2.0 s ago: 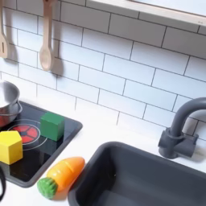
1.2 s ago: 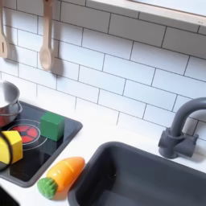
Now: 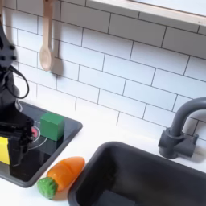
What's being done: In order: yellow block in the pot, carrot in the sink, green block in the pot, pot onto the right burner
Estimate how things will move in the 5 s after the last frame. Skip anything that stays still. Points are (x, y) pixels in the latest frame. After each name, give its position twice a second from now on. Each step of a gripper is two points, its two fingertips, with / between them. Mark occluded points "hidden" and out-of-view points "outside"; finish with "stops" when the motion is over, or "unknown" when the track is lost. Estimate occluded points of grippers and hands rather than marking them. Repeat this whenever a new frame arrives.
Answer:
gripper: outside/(17, 158) outside/(13, 147) outside/(11, 143) outside/(15, 146) outside/(23, 149) outside/(24, 153) outside/(24, 151) outside/(23, 150) outside/(23, 155) outside/(20, 156) outside/(20, 155)

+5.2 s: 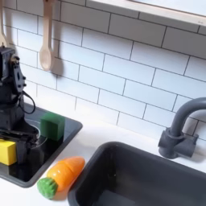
yellow block: (8, 148) (9, 141) (6, 130) (1, 118) hidden hidden hidden hidden hidden hidden hidden
gripper: outside/(20, 156) outside/(21, 152) outside/(19, 136) outside/(8, 120) outside outside outside outside outside outside outside

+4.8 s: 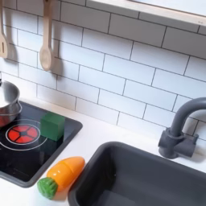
gripper: outside outside outside outside outside outside outside/(0, 103) outside/(1, 91) outside/(6, 88) outside/(23, 96) (12, 107)/(42, 111)

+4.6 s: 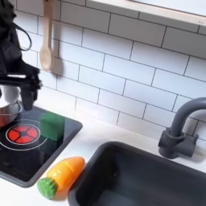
orange toy carrot: (61, 176) (61, 176) (61, 176) (61, 176) (61, 176) (61, 176) (61, 176) (61, 176) (61, 176) (60, 177) (67, 171)
gripper: outside/(28, 100) (15, 110)/(46, 115) (16, 120)/(47, 125) (16, 120)/(47, 126) (40, 127)/(66, 137) (47, 137)/(71, 150) (51, 154)/(76, 167) (47, 166)/(70, 181) (47, 170)/(70, 184) (52, 176)/(68, 186) (60, 170)/(76, 180)

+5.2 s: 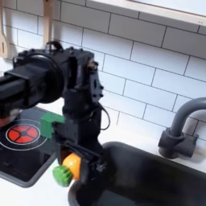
orange toy carrot: (75, 165) (93, 164) (107, 167) (122, 175) (131, 181) (125, 185) (118, 191) (118, 198) (120, 201) (121, 201) (122, 201)
gripper: (69, 165)/(85, 176) (89, 157)/(105, 168) (103, 167)/(119, 179) (117, 168)/(133, 181) (128, 178)/(144, 191) (118, 184)/(133, 197) (113, 188)/(127, 200) (109, 195)/outside (108, 193)/outside (111, 181)/(131, 199) (104, 164)/(125, 180)

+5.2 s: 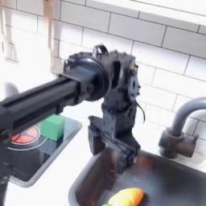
gripper: (101, 154)/(122, 169) (89, 137)/(111, 150) (70, 128)/(92, 138) (49, 115)/(71, 125) (35, 109)/(56, 119) (39, 116)/(60, 126) (51, 116)/(72, 126) (51, 114)/(72, 125) (49, 110)/(70, 120) (47, 108)/(69, 117) (44, 111)/(65, 120)

